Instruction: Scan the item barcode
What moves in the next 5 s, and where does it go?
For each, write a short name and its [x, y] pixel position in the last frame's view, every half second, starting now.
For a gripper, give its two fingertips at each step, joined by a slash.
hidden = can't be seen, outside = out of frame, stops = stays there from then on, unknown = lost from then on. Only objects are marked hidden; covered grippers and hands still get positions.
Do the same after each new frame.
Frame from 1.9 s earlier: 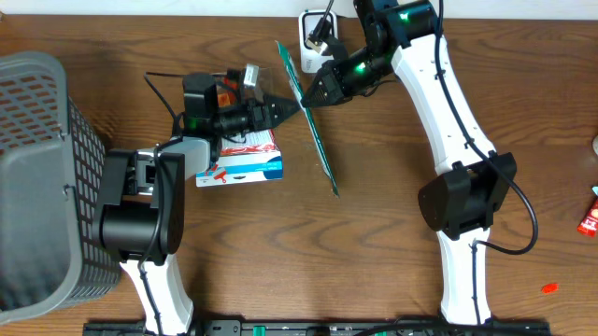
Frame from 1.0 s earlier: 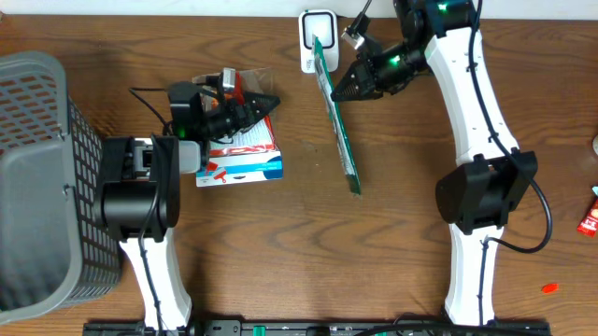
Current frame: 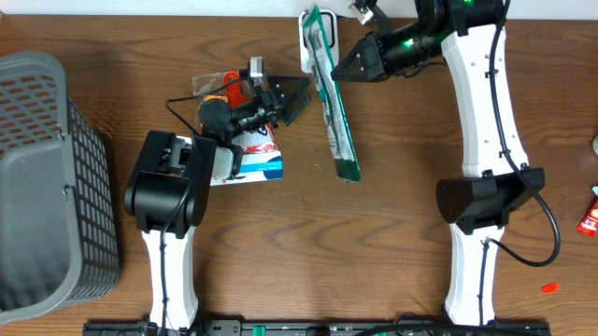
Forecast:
green glove packet: [332, 95] [331, 95] [327, 90] [323, 86] [319, 84] [317, 80] [313, 72] [311, 77] [316, 93] [321, 98] [329, 105]
robot's left gripper: [312, 91]/[311, 82] [311, 90]/[304, 69] [309, 84]/[300, 62] [313, 84]/[306, 65] [312, 83]/[305, 64] [312, 82]/[306, 65] [312, 82]/[306, 65] [311, 82]/[306, 65] [311, 81]/[307, 68] [315, 86]/[314, 86] [314, 93]/[314, 93]
robot's right gripper: [333, 76]/[333, 76] [334, 75]/[334, 75] [335, 68]/[335, 68] [327, 53]/[327, 53] [328, 51]/[328, 51] [324, 51]/[324, 51] [316, 40]/[316, 40] [314, 44]/[314, 44] [327, 88]/[327, 88] [342, 96]/[342, 96] [357, 99]/[364, 103]

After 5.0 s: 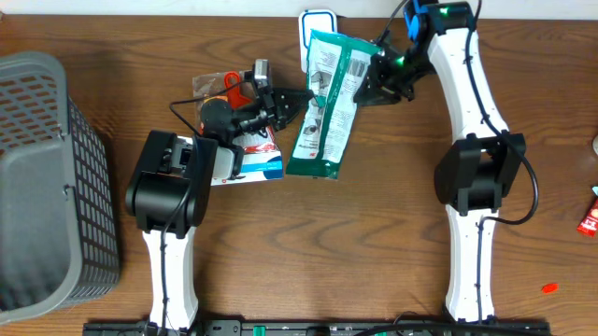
green glove packet: [329, 105] [309, 110] [308, 120] [306, 131] [305, 139] [299, 139] [297, 139] [311, 144] [325, 148] [338, 126] [327, 138]
robot's left gripper: [314, 93]/[314, 93] [300, 91]/[300, 90] [299, 90]/[299, 90] [289, 84]/[288, 81] [278, 122]/[280, 112] [276, 128]/[278, 121] [276, 132]/[279, 125] [284, 136]/[288, 129] [283, 134]/[288, 127] [284, 132]/[290, 125] [298, 132]/[305, 127]
robot's right gripper: [357, 99]/[364, 103] [359, 102]/[377, 108] [355, 101]/[380, 108] [386, 122]/[410, 138] [347, 133]/[359, 151] [327, 136]/[337, 154] [301, 150]/[306, 155] [308, 158]/[308, 158] [335, 166]/[335, 166] [350, 140]/[350, 140] [336, 164]/[336, 164]

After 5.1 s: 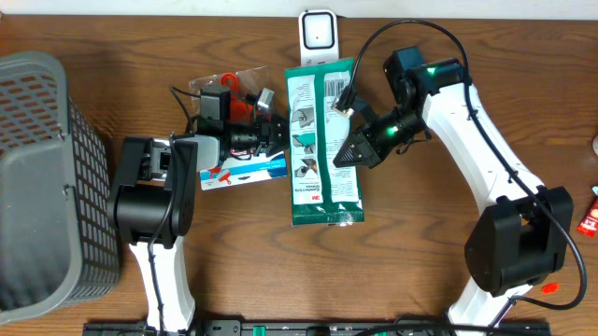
green glove packet: [324, 143] [355, 123] [346, 122] [337, 120] [333, 119] [332, 113] [329, 105] [323, 93] [319, 87] [316, 79] [315, 81]
robot's left gripper: [302, 132]/[307, 128] [294, 129]/[296, 125] [303, 110]/[304, 113] [318, 101]/[319, 105] [318, 99]/[318, 99] [316, 88]/[316, 88] [314, 83]/[314, 83] [307, 68]/[307, 68] [305, 63]/[305, 63] [301, 55]/[301, 55] [299, 59]/[298, 60]
robot's right gripper: [337, 163]/[337, 163] [364, 143]/[364, 143] [358, 140]/[358, 140] [345, 141]/[345, 141] [344, 140]/[344, 140] [341, 134]/[344, 134] [339, 129]/[349, 129] [335, 121]/[352, 123] [348, 117]/[381, 125] [396, 121]/[437, 131] [401, 155]/[437, 164]

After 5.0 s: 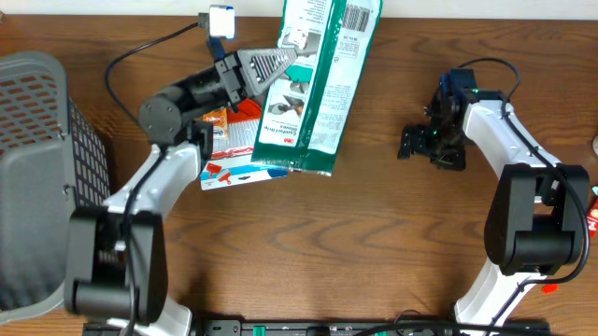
green glove packet: [315, 81] [315, 94] [313, 101] [309, 102] [296, 98] [287, 100] [260, 117] [261, 120] [256, 115] [274, 131] [301, 145]
robot's left gripper: [299, 59]/[298, 60] [292, 72]/[291, 72] [288, 79]/[287, 79] [297, 79]/[297, 79] [290, 68]/[291, 68] [282, 73]/[283, 73] [262, 91]/[264, 91] [285, 80]/[287, 81] [257, 81]/[259, 82] [299, 106]/[300, 107] [329, 124]/[330, 125]
robot's right gripper: [401, 155]/[437, 164] [400, 154]/[437, 164] [398, 155]/[435, 165] [398, 157]/[435, 166] [362, 159]/[381, 169] [346, 145]/[345, 150] [348, 166]/[366, 165] [356, 150]/[379, 145] [368, 108]/[407, 108] [368, 81]/[405, 90] [375, 44]/[392, 68]

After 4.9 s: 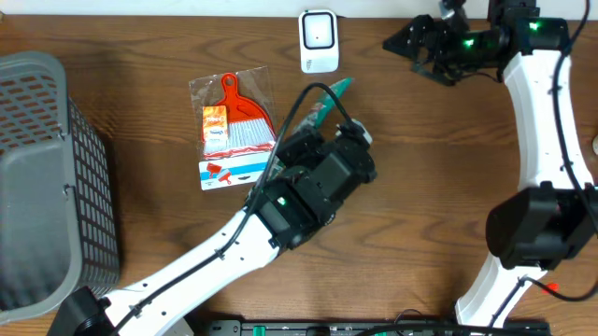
green glove packet: [299, 143] [307, 152] [305, 151] [305, 150] [305, 150] [300, 146] [304, 148] [306, 156] [305, 156] [303, 155] [296, 157]
robot's left gripper: [323, 120]/[324, 122] [336, 129]/[337, 130] [332, 127]/[333, 128] stops
robot's right gripper: [383, 43]/[406, 65] [348, 51]/[354, 79] [361, 86]/[382, 112] [371, 108]/[399, 140] [357, 60]/[370, 106] [305, 71]/[316, 106] [334, 80]/[336, 91] [338, 96]/[338, 96] [337, 92]/[337, 92] [327, 84]/[334, 106] [311, 91]/[319, 113]

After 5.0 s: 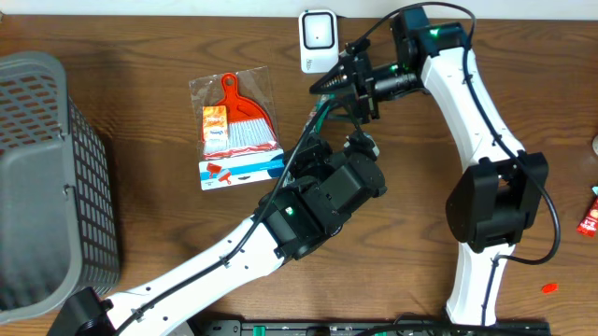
green glove packet: [296, 157] [296, 153] [304, 140] [313, 133] [326, 130] [331, 129] [330, 129] [330, 128] [319, 117] [309, 109] [303, 110]
robot's left gripper: [328, 129]/[329, 130] [326, 128]/[327, 129] [313, 136]/[318, 143] [315, 155]/[341, 170] [309, 161]/[340, 164] [310, 179]/[340, 182] [310, 159]/[340, 164] [331, 162]/[334, 162] [313, 150]/[314, 151] [299, 133]/[300, 133] [295, 137]/[297, 137]
robot's right gripper: [311, 91]/[319, 113] [316, 107]/[316, 107] [324, 95]/[324, 95] [332, 84]/[332, 84] [347, 78]/[347, 78] [349, 77]/[349, 77] [349, 79]/[349, 79] [348, 80]/[348, 80] [347, 77]/[351, 84] [343, 82]/[361, 102] [323, 80]/[339, 100]

